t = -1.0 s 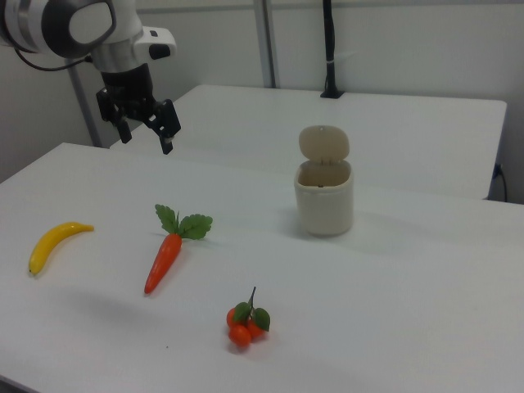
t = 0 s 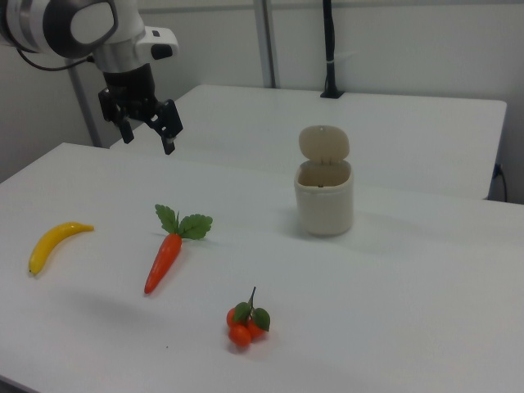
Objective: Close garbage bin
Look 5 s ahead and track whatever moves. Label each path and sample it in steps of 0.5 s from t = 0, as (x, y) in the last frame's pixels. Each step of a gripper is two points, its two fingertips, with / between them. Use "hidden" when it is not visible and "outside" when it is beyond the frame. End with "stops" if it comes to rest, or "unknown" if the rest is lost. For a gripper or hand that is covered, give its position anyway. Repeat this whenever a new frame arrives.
gripper: (170, 151)/(133, 141) (168, 152)/(136, 145) (156, 152)/(150, 150) (158, 148)/(157, 148) (187, 137)/(186, 137) (229, 110)/(229, 110) (261, 107)/(261, 106) (287, 99)/(287, 99) (303, 107)/(303, 107) (316, 112)/(316, 112) (321, 118)/(320, 118)

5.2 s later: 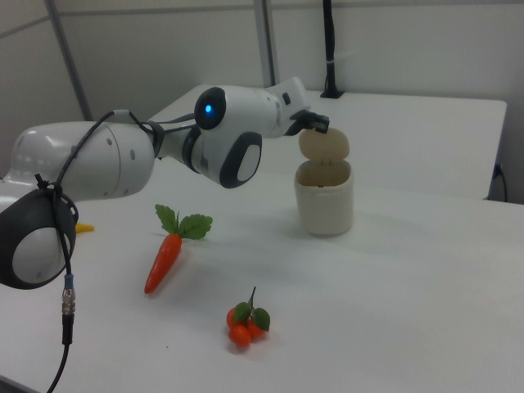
small cream garbage bin with hinged lid: (324, 183) (324, 188) (324, 193) (324, 197) stops
gripper: (325, 121)/(325, 121) (327, 132)/(327, 132) (325, 152)/(325, 152) (324, 176)/(323, 176) (323, 178)/(323, 178) (323, 178)/(323, 178) (319, 149)/(319, 149) (278, 144)/(275, 143) (232, 162)/(203, 148) (169, 160)/(134, 142) (141, 150)/(106, 137)

